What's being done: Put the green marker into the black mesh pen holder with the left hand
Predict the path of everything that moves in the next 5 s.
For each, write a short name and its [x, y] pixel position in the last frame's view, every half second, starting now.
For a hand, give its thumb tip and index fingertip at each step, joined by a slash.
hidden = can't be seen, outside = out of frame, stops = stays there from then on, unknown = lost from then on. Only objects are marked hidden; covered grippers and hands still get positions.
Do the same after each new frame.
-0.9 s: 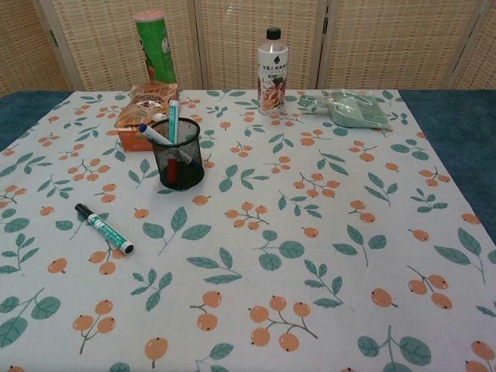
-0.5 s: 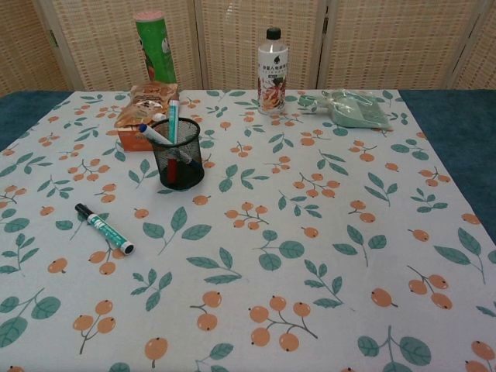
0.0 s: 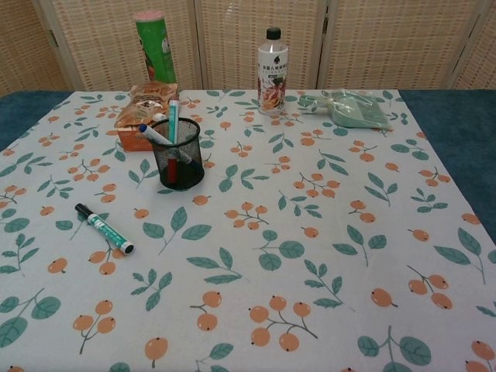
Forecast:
green marker with black cap: [104, 228] [104, 228] [104, 228] [104, 228] [102, 229] [95, 227] [89, 173] [102, 34] [156, 23] [171, 53] [186, 106]
left hand: outside outside [36, 226]/[82, 184] [73, 229]/[107, 202] [85, 241]/[112, 226] [93, 238]/[102, 225] [98, 184]/[96, 165] [111, 35]/[98, 12] [164, 18]/[151, 7] [180, 53]/[164, 42] [197, 82]/[189, 59]

